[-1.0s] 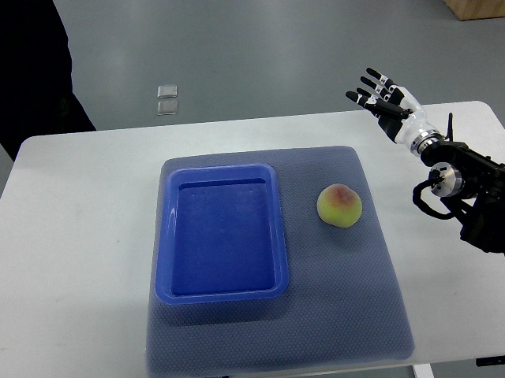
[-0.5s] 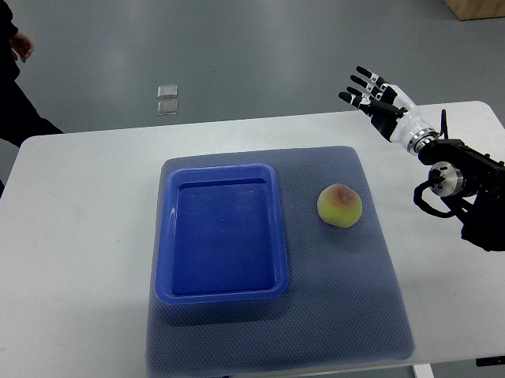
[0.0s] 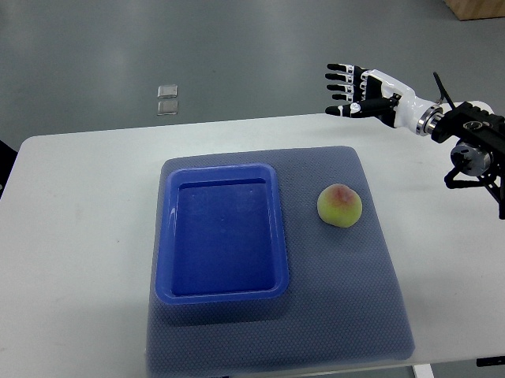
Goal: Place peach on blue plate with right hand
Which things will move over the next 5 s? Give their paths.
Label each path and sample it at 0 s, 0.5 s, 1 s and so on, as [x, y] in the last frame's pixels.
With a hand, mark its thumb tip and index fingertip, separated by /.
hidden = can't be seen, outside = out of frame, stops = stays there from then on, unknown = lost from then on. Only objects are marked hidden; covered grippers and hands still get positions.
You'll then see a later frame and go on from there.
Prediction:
yellow-red peach: [339, 206] [339, 206] [339, 206] [339, 206] [339, 206] [340, 205] [313, 201] [242, 192] [225, 196] [231, 208] [231, 208]
white and black robot hand: [327, 111]/[328, 66] [320, 151]/[284, 99] [342, 207]/[288, 172] [351, 219]/[297, 188] [360, 225]/[306, 197] [357, 226]/[310, 201] [327, 219]/[287, 199] [258, 211]/[216, 191] [241, 214]/[200, 195] [251, 207]/[199, 178] [254, 145]/[222, 95]

